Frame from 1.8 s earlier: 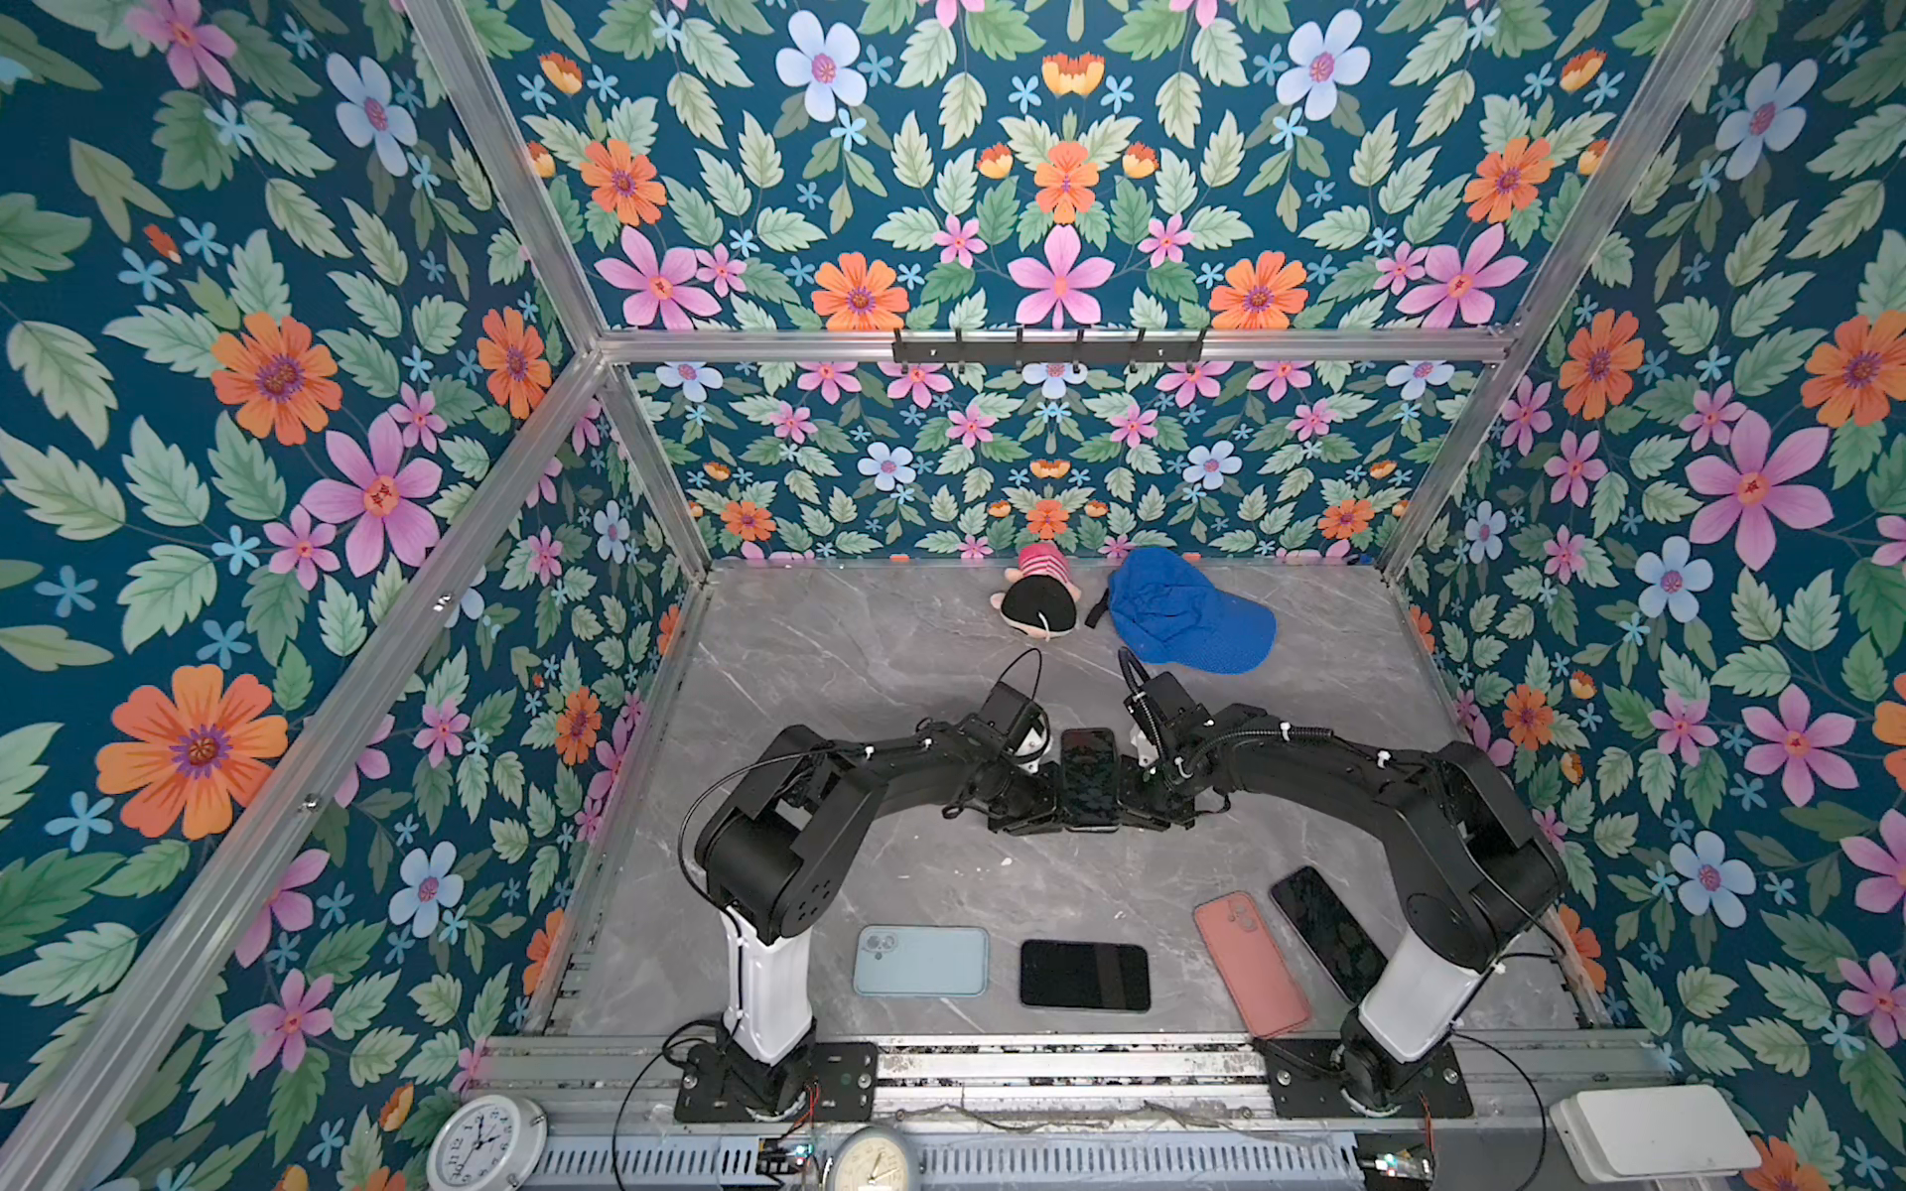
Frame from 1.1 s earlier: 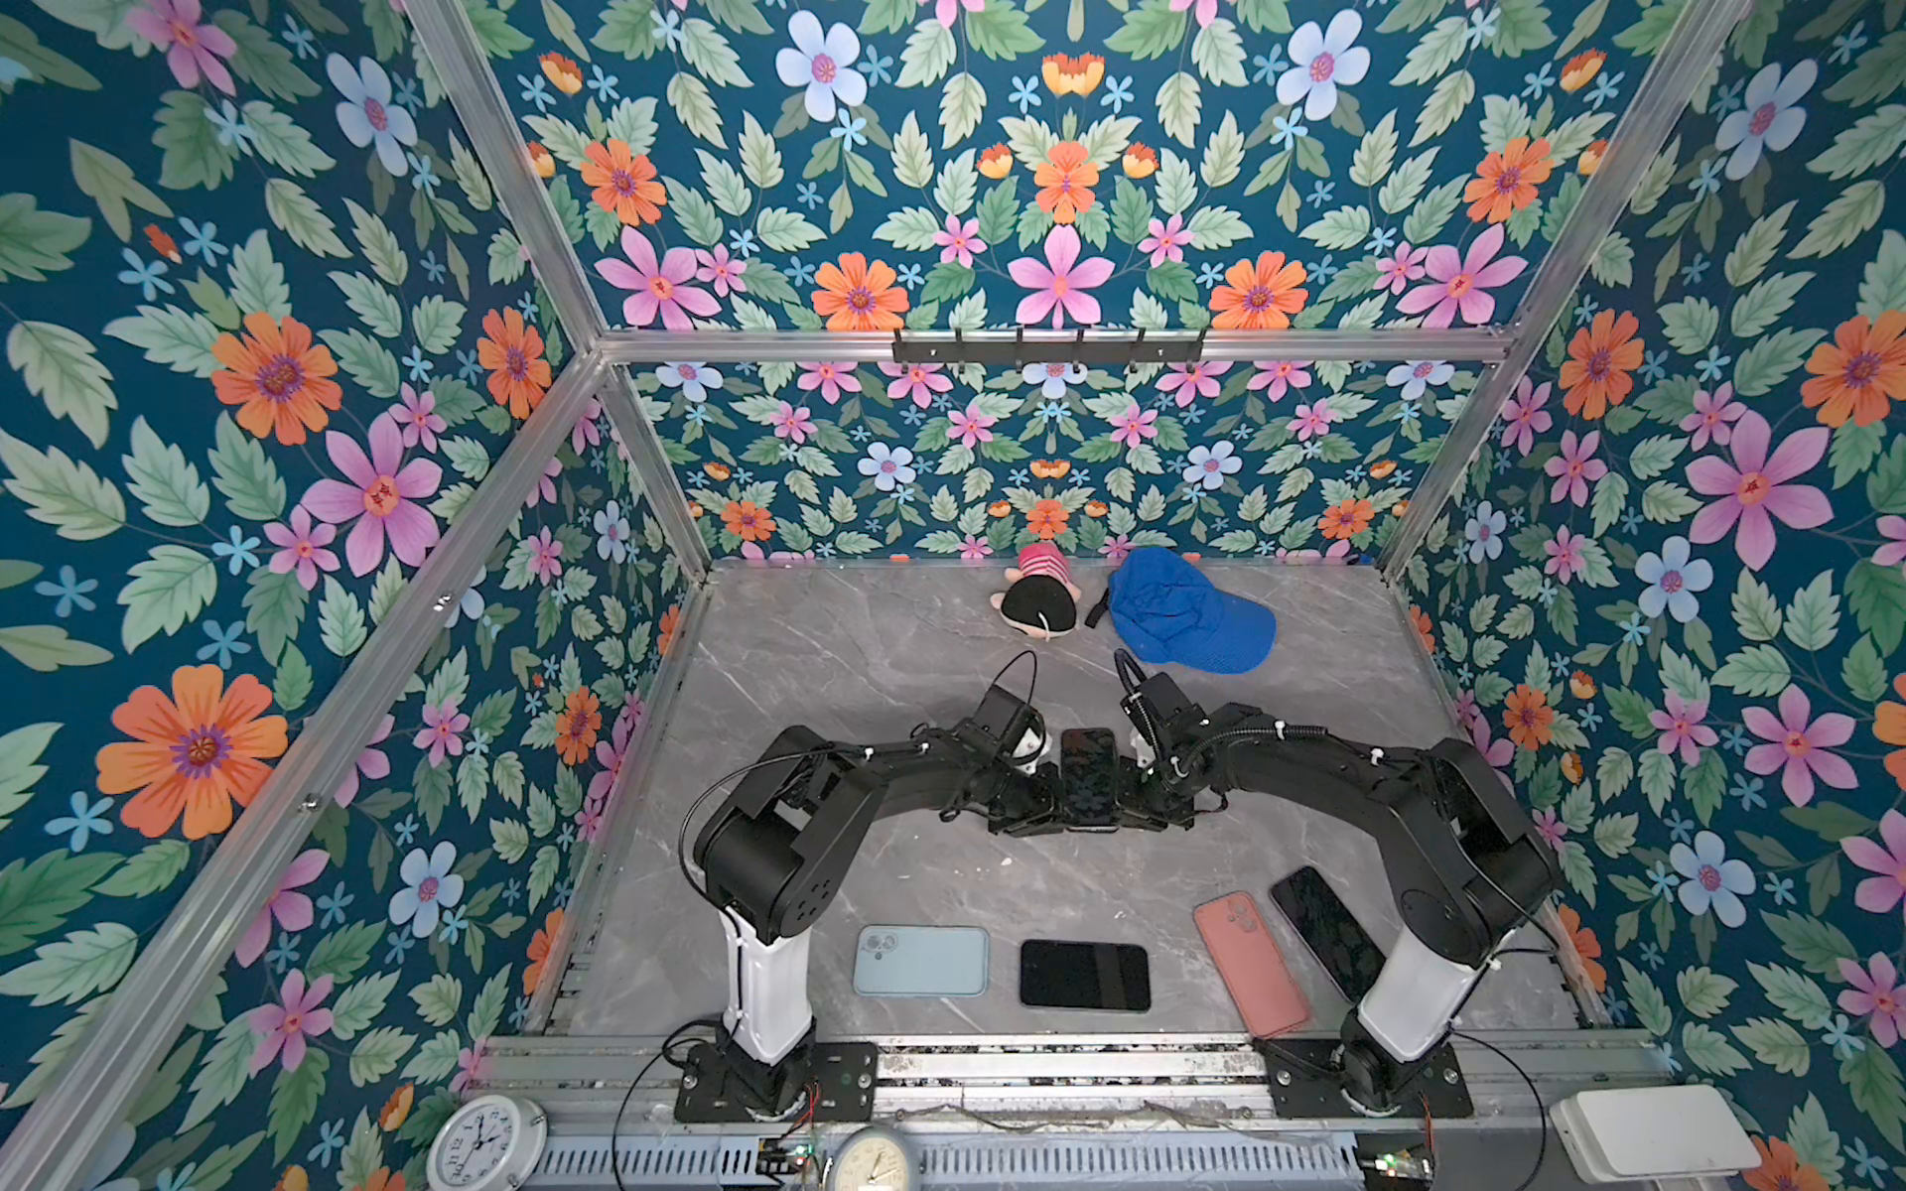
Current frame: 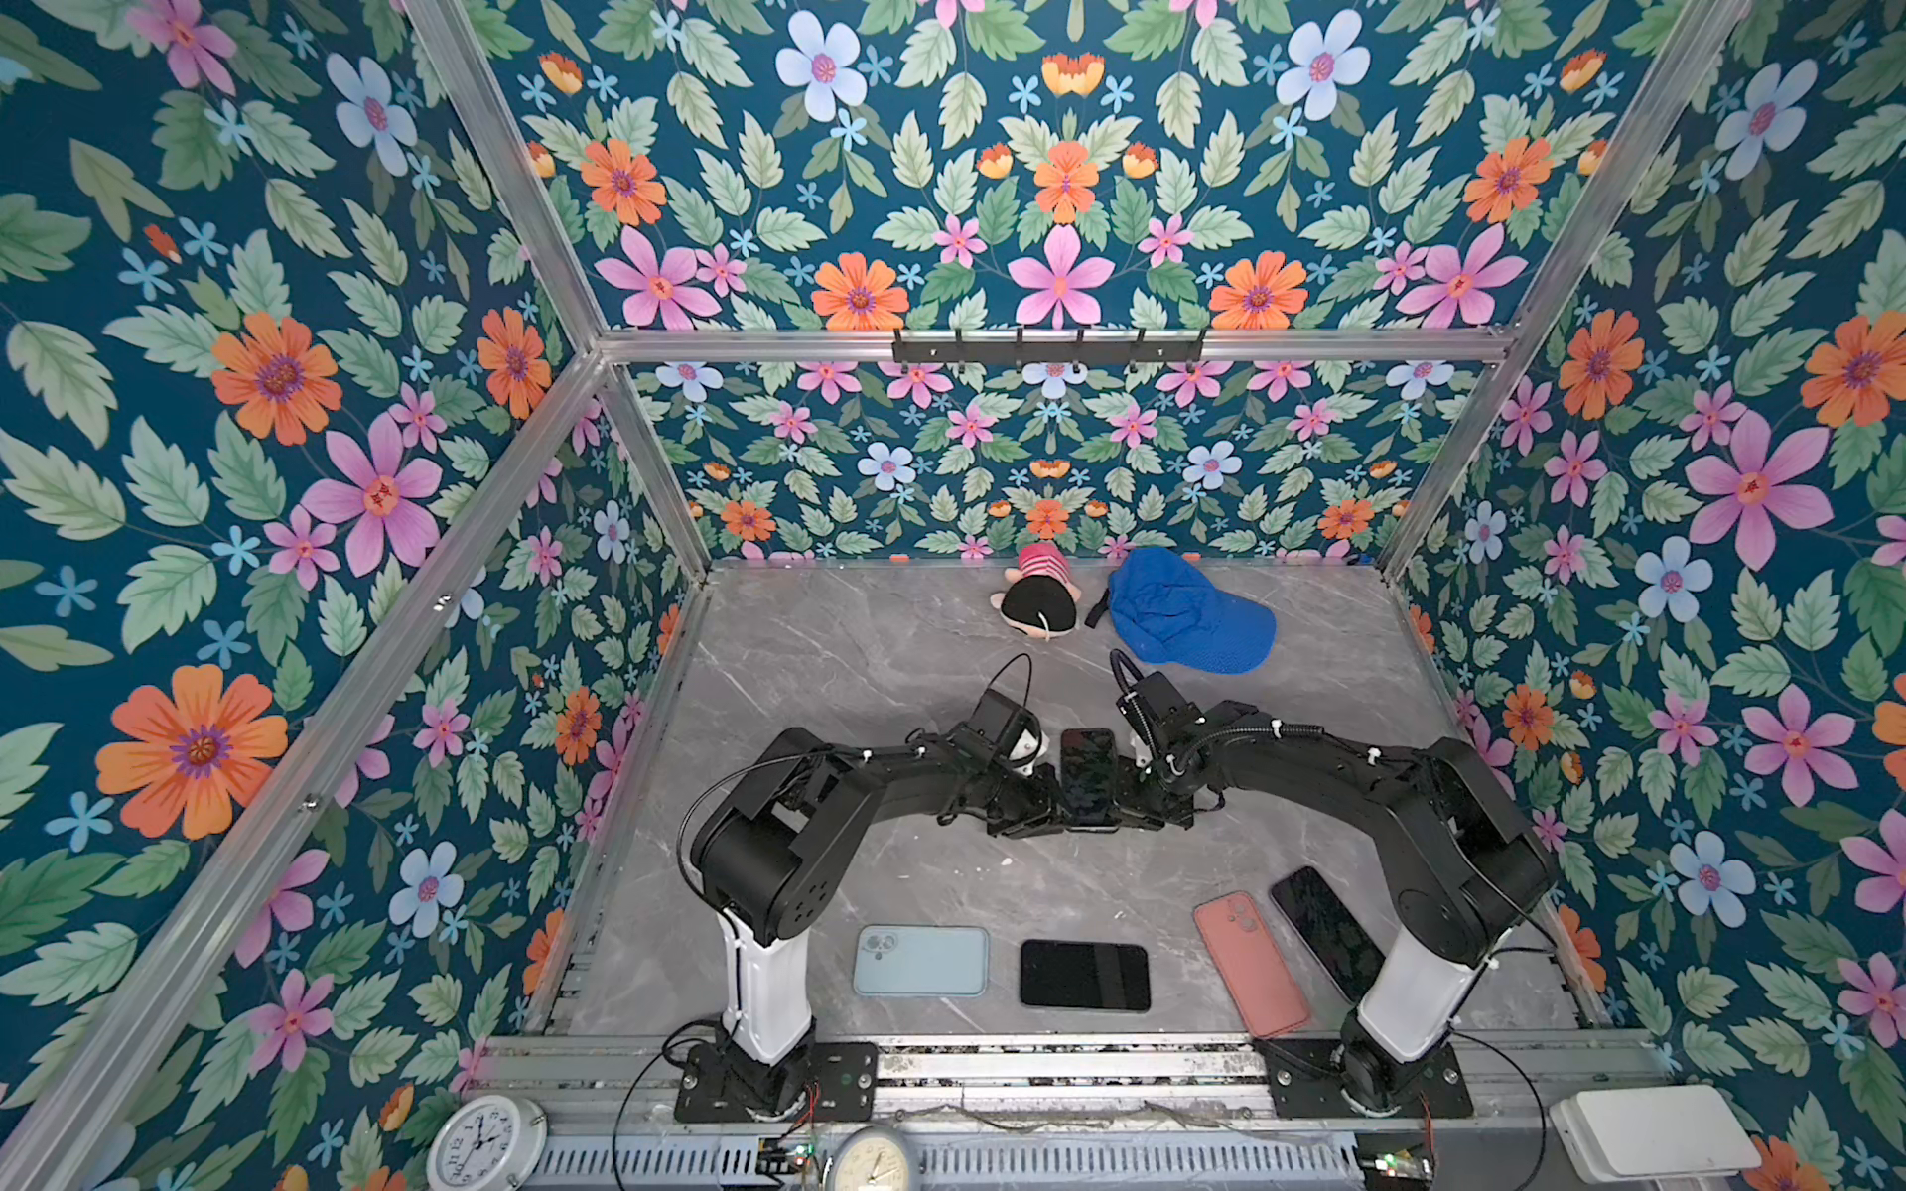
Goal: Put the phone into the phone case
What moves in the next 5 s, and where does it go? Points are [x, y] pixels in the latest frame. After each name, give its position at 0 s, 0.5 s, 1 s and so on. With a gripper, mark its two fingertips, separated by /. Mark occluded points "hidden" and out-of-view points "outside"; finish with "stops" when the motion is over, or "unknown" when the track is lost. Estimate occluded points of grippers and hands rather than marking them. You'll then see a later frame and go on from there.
robot's left gripper: [1067, 828]/[1080, 823] [1067, 828]/[1080, 823] [1059, 824]/[1073, 820] [1053, 830]/[1067, 826] [1058, 830]/[1069, 827] [1059, 830]/[1066, 828] [1054, 819]/[1069, 815] [1056, 822]/[1071, 818] [1060, 823]/[1074, 818] [1060, 823]/[1073, 818] [1037, 767]/[1060, 759]
robot's right gripper: [1115, 824]/[1116, 825] [1115, 825]/[1116, 825] [1106, 815]/[1119, 819] [1107, 820]/[1115, 822] [1105, 823]/[1109, 824] [1106, 824]/[1109, 824] [1104, 810]/[1122, 815] [1096, 814]/[1118, 819] [1100, 817]/[1114, 821] [1104, 818]/[1114, 820] [1097, 773]/[1119, 779]

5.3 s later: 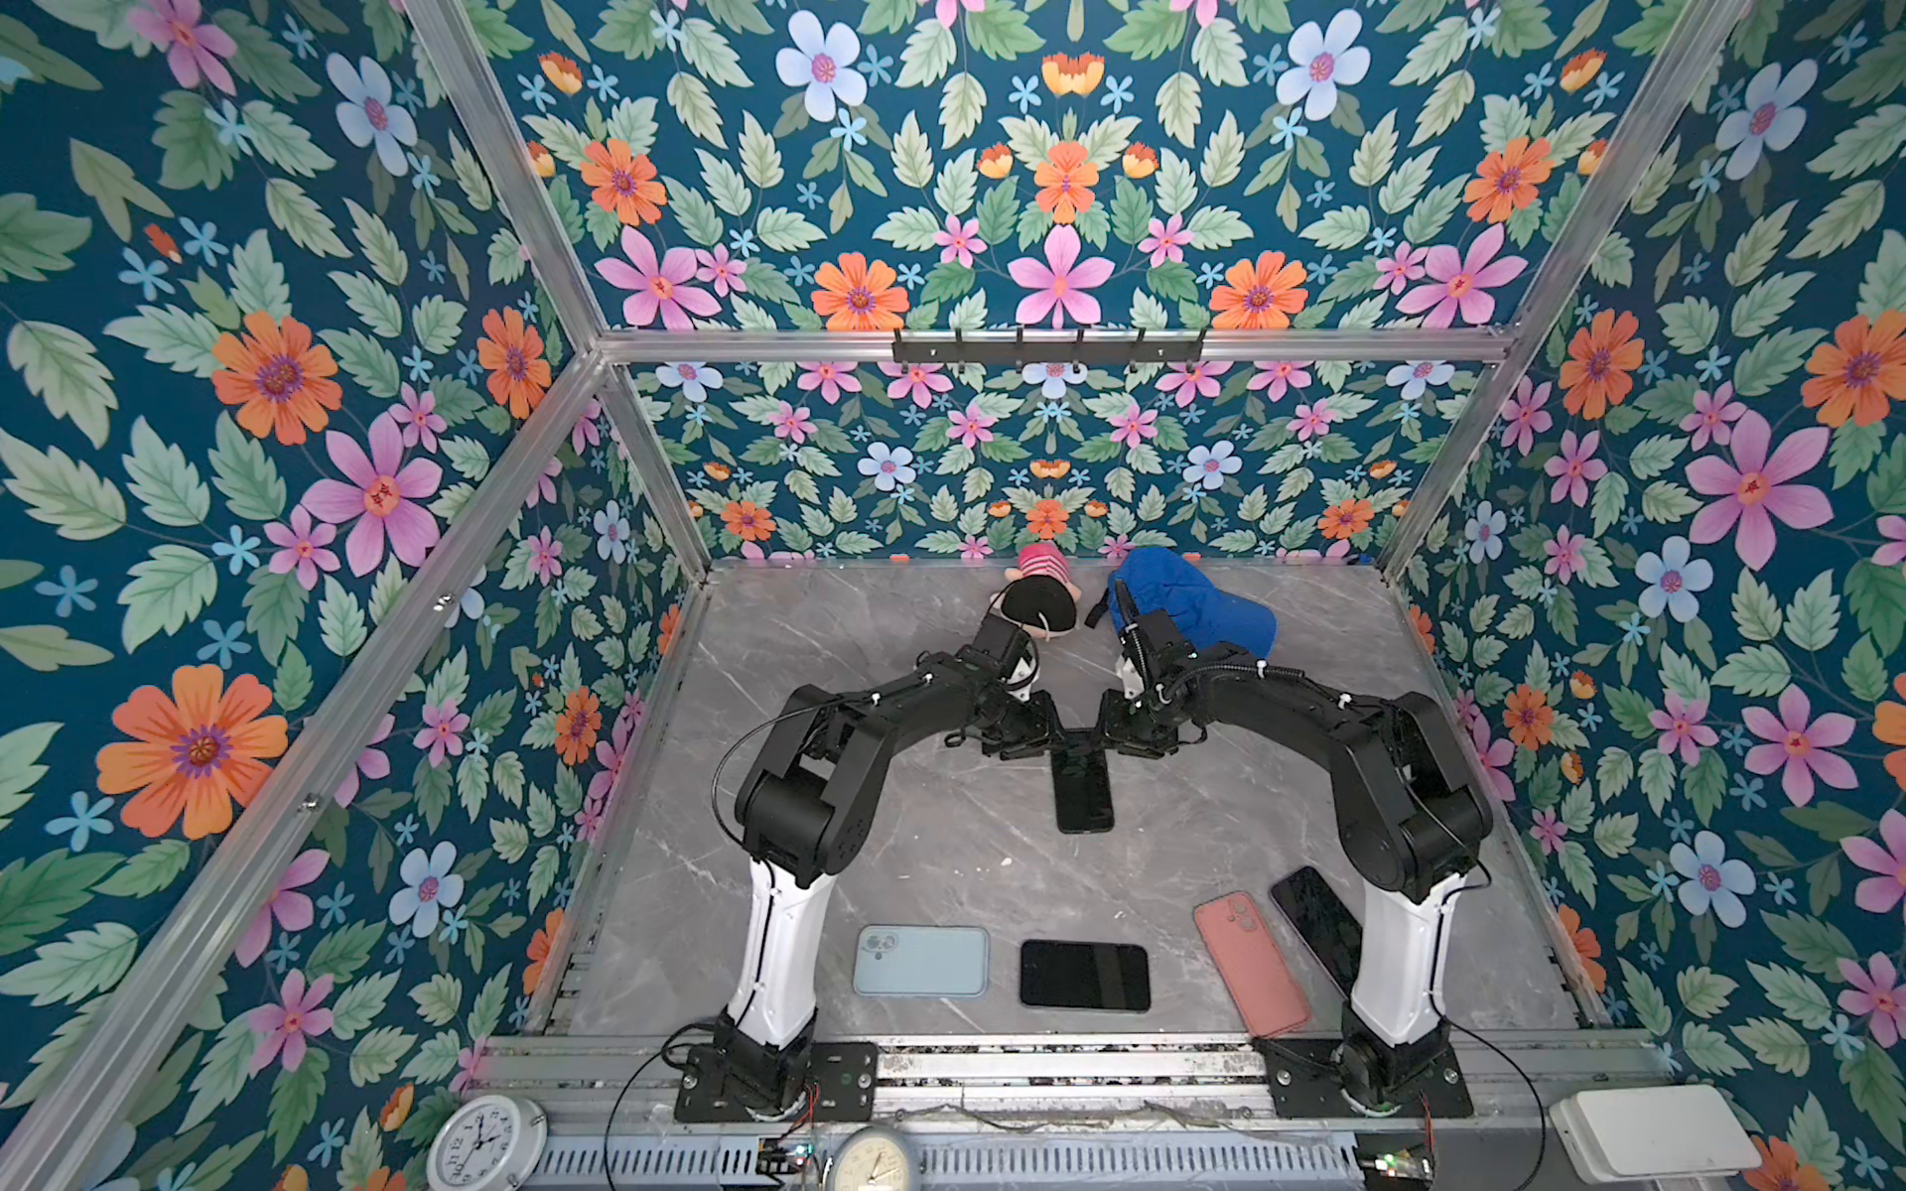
black phone: [1081, 780] [1083, 780] [1084, 781] [1085, 783] [1087, 783] [1087, 784] [1087, 786] [1087, 783] [1079, 760] [1072, 740] [1067, 727]
black phone case: [1081, 780] [1083, 780] [1084, 781] [1085, 783] [1087, 783] [1087, 784] [1087, 786] [1087, 783] [1079, 760] [1072, 740] [1067, 727]
robot's left gripper: [1044, 749]/[1067, 742] [1051, 749]/[1070, 743] [1059, 754]/[1071, 751] [1059, 756]/[1065, 754] [1056, 764]/[1065, 761] [1031, 787]/[1054, 780] [1025, 802]/[1050, 793] stops
robot's right gripper: [1093, 742]/[1118, 748] [1091, 747]/[1113, 752] [1094, 751]/[1109, 755] [1099, 751]/[1107, 753] [1097, 755]/[1113, 759] [1100, 796]/[1135, 800] [1088, 850]/[1108, 847] [1081, 831]/[1095, 830] [1076, 808]/[1089, 806] [1066, 786]/[1079, 784] [1058, 775]/[1073, 773]

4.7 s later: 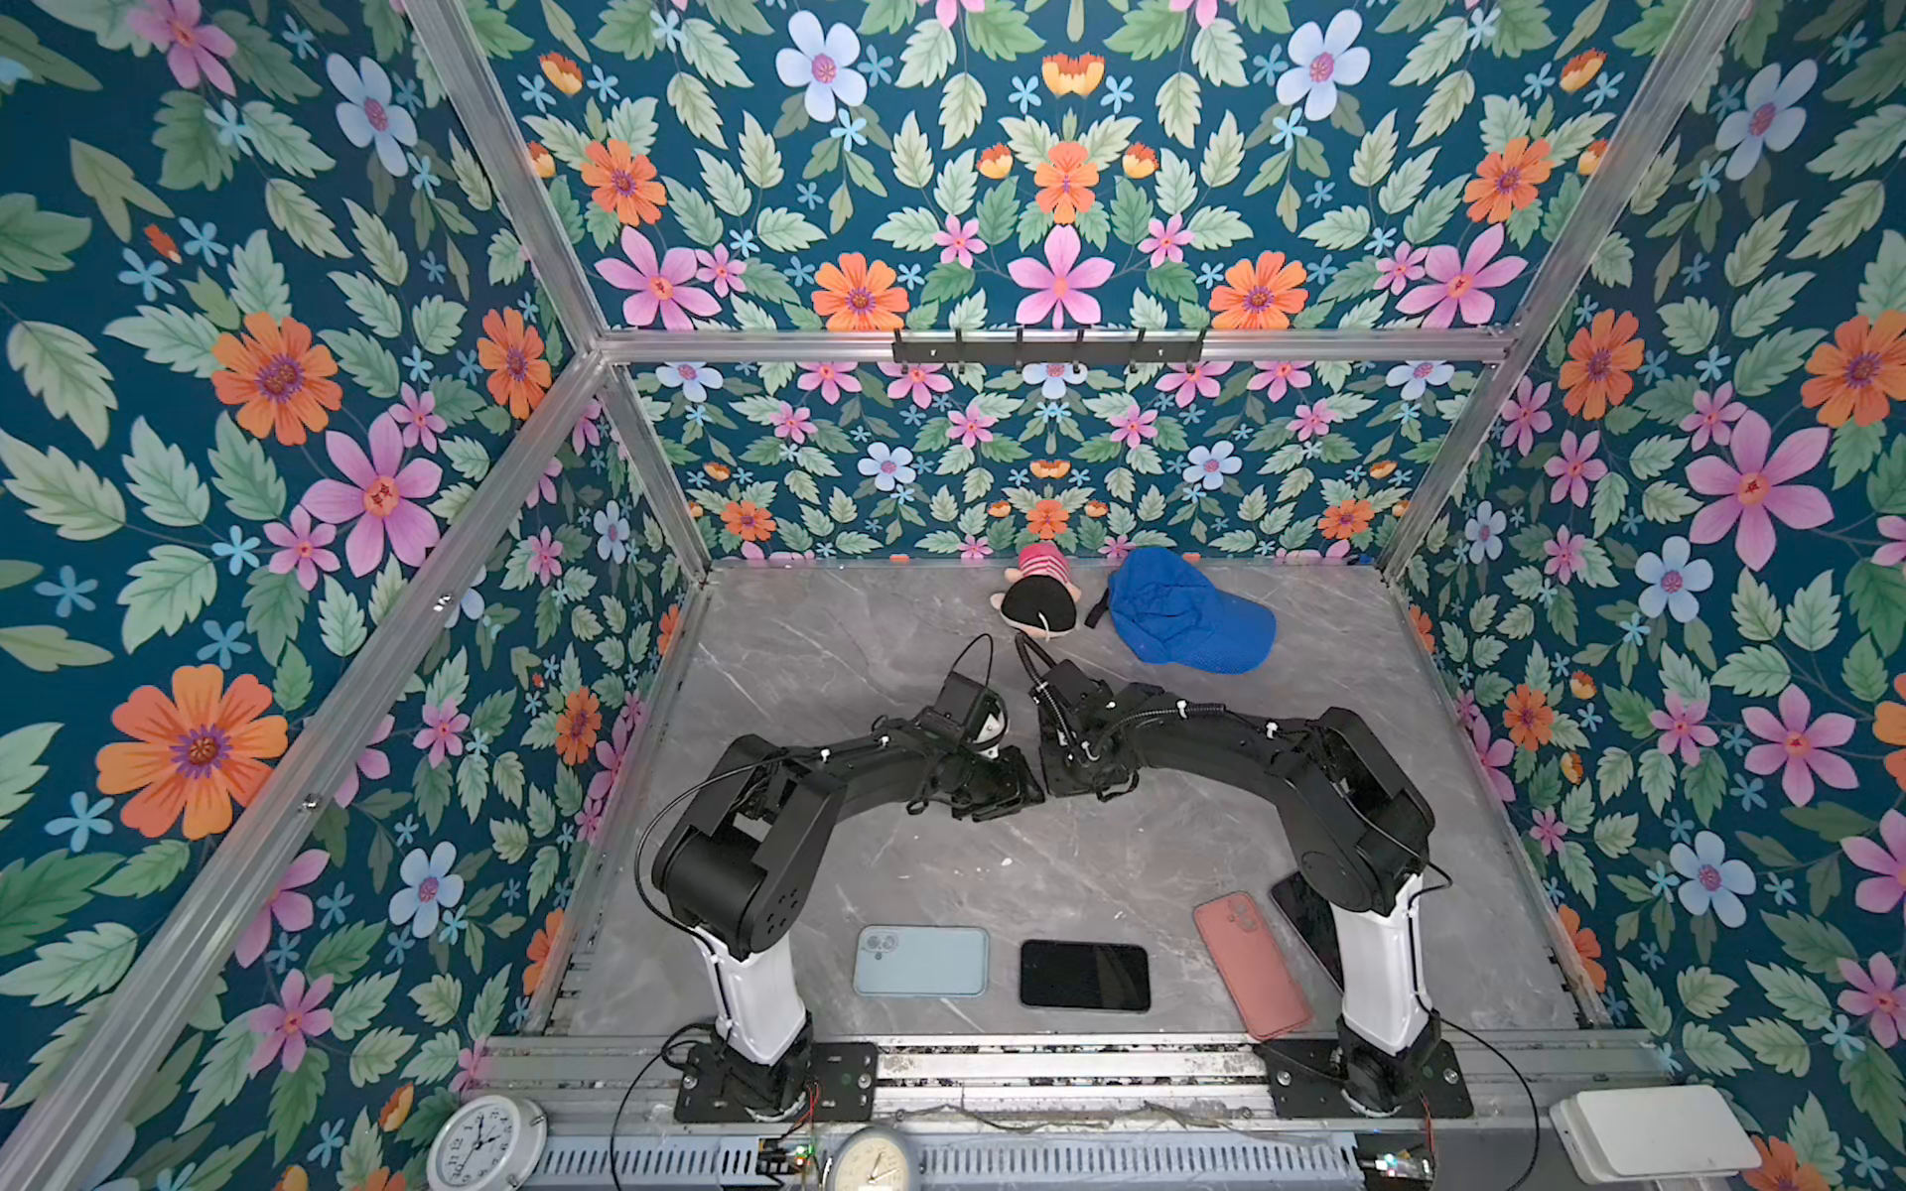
black phone: [1084, 974] [1084, 974] [1084, 974] [1084, 974] [1084, 974] [1085, 974] [1086, 956] [1080, 920] [1075, 908] stops
robot's left gripper: [1020, 805]/[1042, 797] [1011, 808]/[1034, 801] [998, 844]/[1022, 836] [988, 854]/[1016, 844] [983, 854]/[1010, 845] [984, 854]/[1011, 845] [981, 854]/[1008, 845] [989, 861]/[1010, 848] [996, 868]/[1015, 854] stops
robot's right gripper: [1062, 781]/[1074, 779] [1066, 785]/[1090, 780] [1058, 923]/[1075, 874] [1074, 995]/[1086, 926] [1094, 1025]/[1095, 945] [1088, 1015]/[1088, 937] [1083, 990]/[1086, 923] [1059, 943]/[1071, 885] [1068, 941]/[1086, 874] stops

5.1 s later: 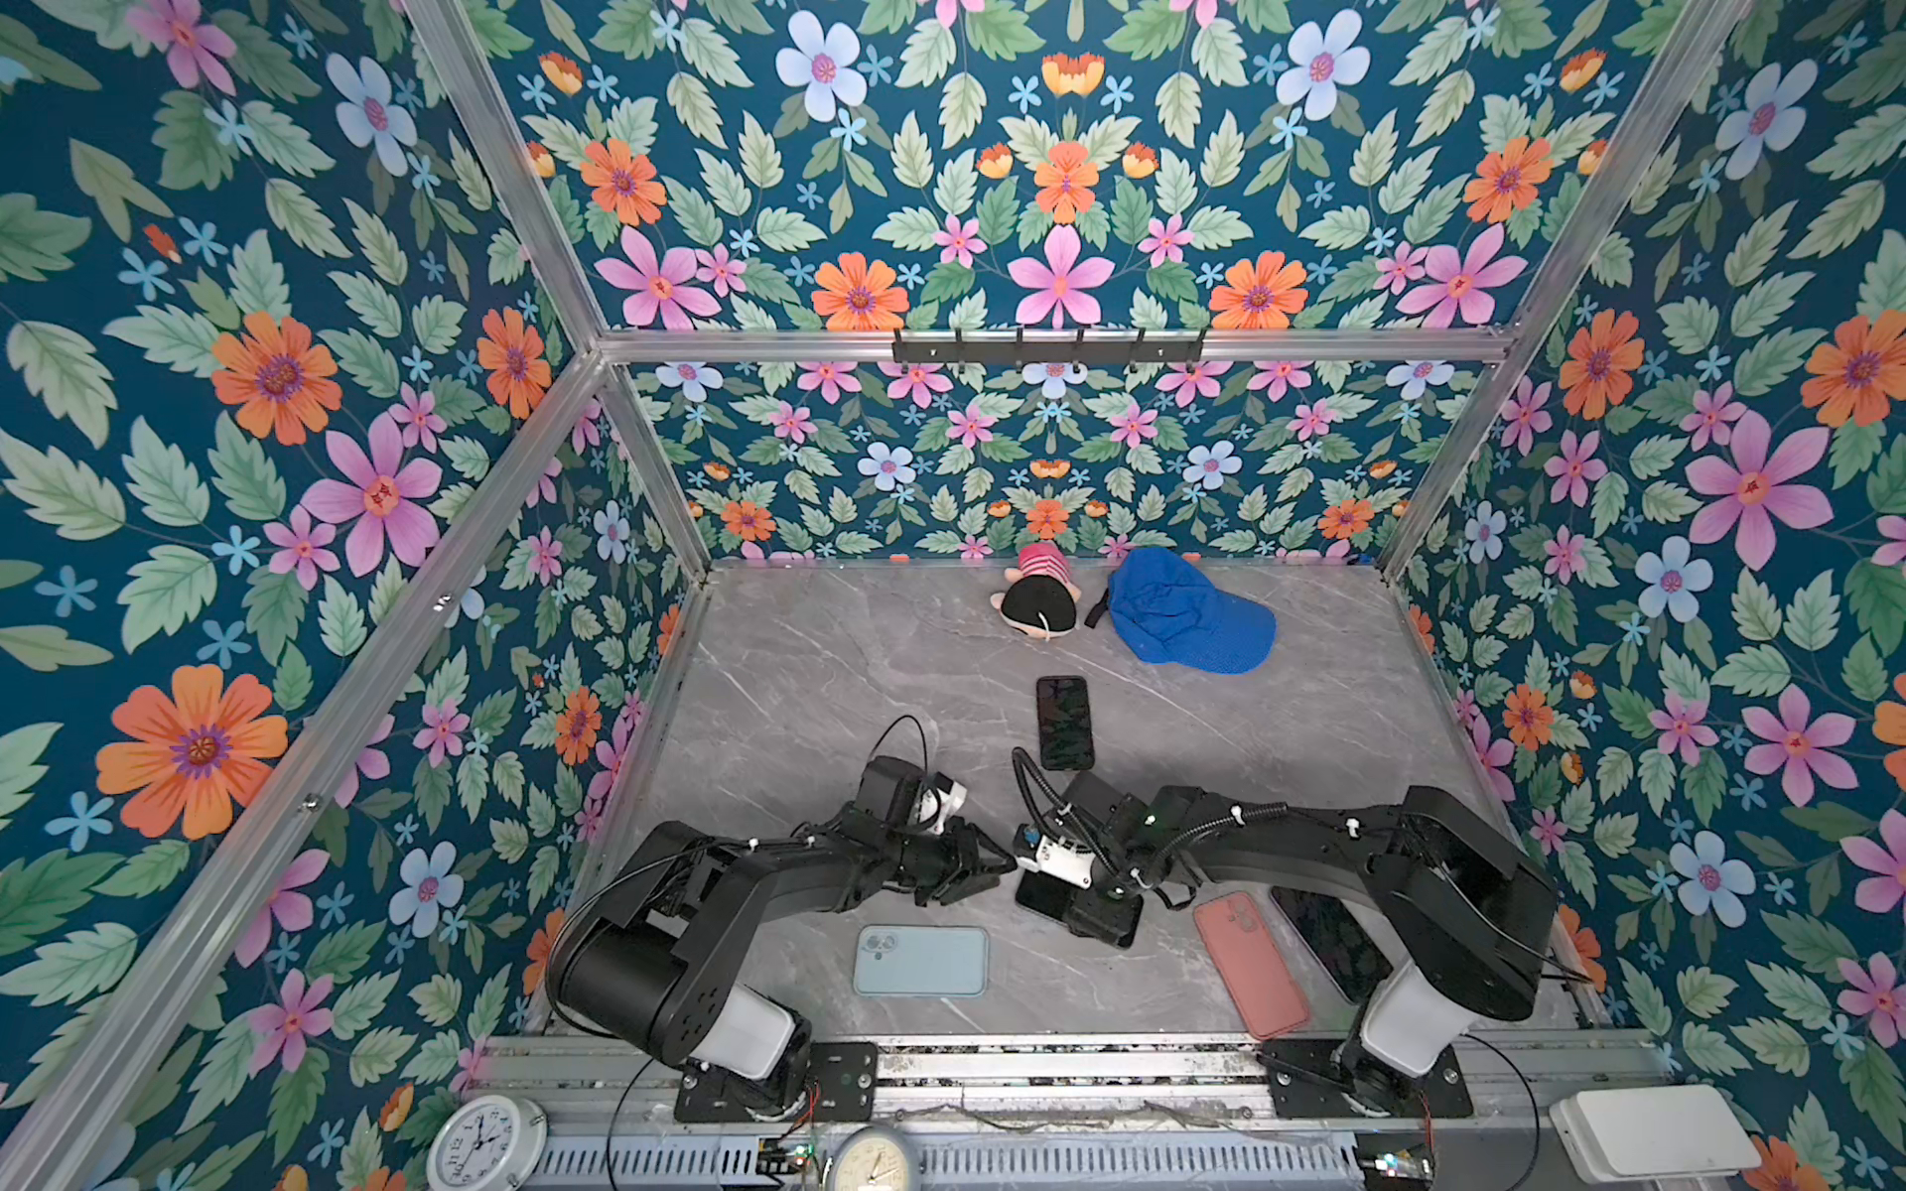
black phone: [1078, 902] [1076, 878] [1070, 866] [1067, 857] [1071, 847] [1072, 807] [1072, 773] [1077, 756] stops
robot's left gripper: [998, 878]/[1015, 864] [1010, 864]/[1021, 849] [1017, 857]/[1024, 846] [1018, 855]/[1020, 852] [1022, 846]/[1024, 843] [1029, 806]/[1031, 804] [1025, 782]/[1026, 780] [1027, 758]/[1028, 756] stops
robot's right gripper: [1076, 928]/[1092, 880] [1071, 906]/[1088, 859] [1058, 886]/[1076, 841] [1054, 886]/[1074, 838] [1059, 878]/[1082, 821] [1105, 805]/[1146, 781] [1158, 763]/[1176, 785] [1149, 742]/[1155, 764] [1146, 742]/[1148, 756] [1132, 739]/[1132, 751] [1133, 747]/[1133, 752]

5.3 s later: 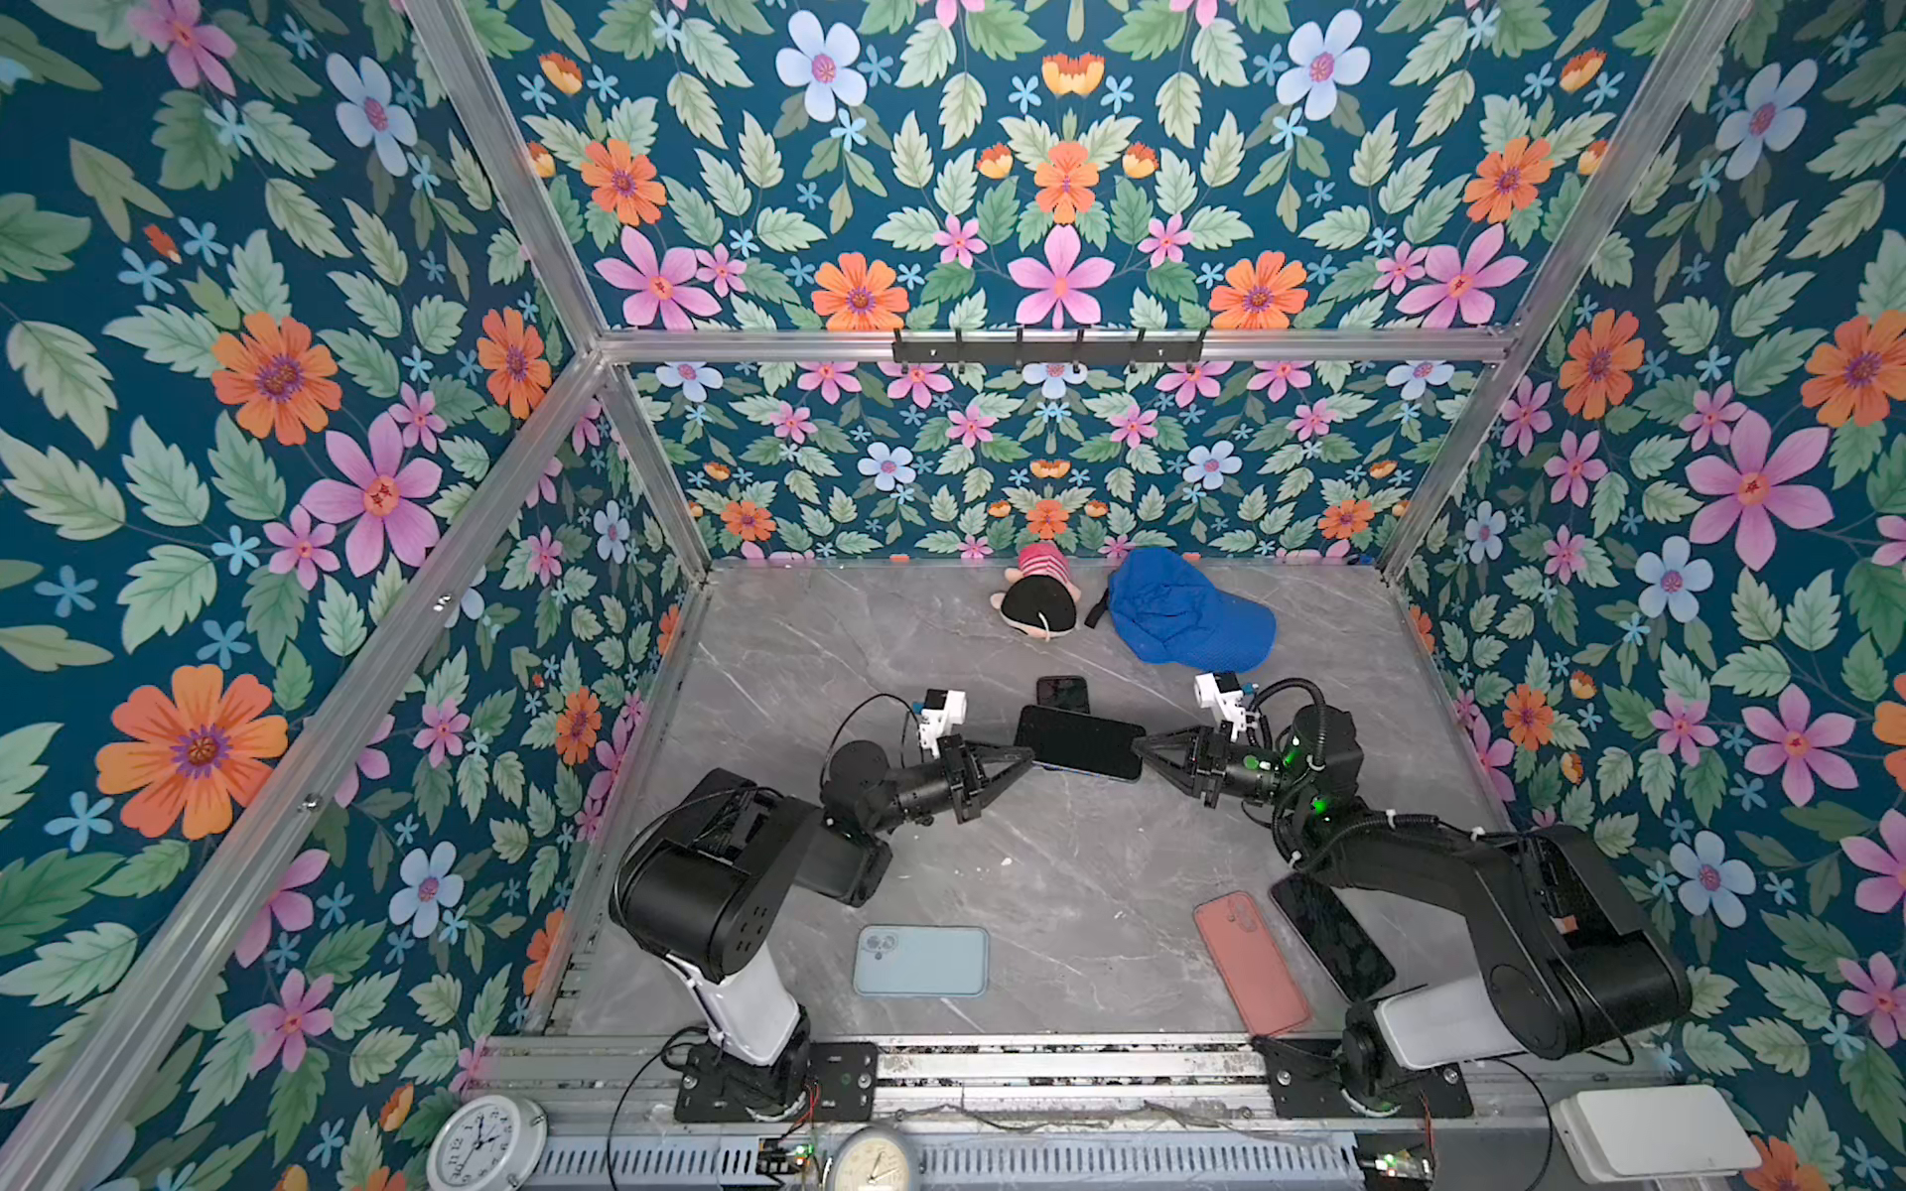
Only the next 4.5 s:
black phone: [1081, 741] [1081, 750] [1081, 759] [1081, 767] [1079, 766] [1078, 765] [1078, 768] [1082, 774] [1086, 787] [1095, 793]
light blue phone case: [920, 959] [920, 959] [920, 959] [920, 959] [920, 959] [920, 959] [923, 942] [936, 917] [973, 875] [1014, 843]
robot's left gripper: [1031, 754]/[1031, 751] [1019, 771]/[1023, 762] [957, 814]/[981, 803] [882, 883]/[919, 875] [835, 944]/[877, 933] [848, 972]/[867, 967] [861, 963]/[862, 963] [874, 940]/[874, 940] [910, 895]/[910, 895] [958, 848]/[958, 848]

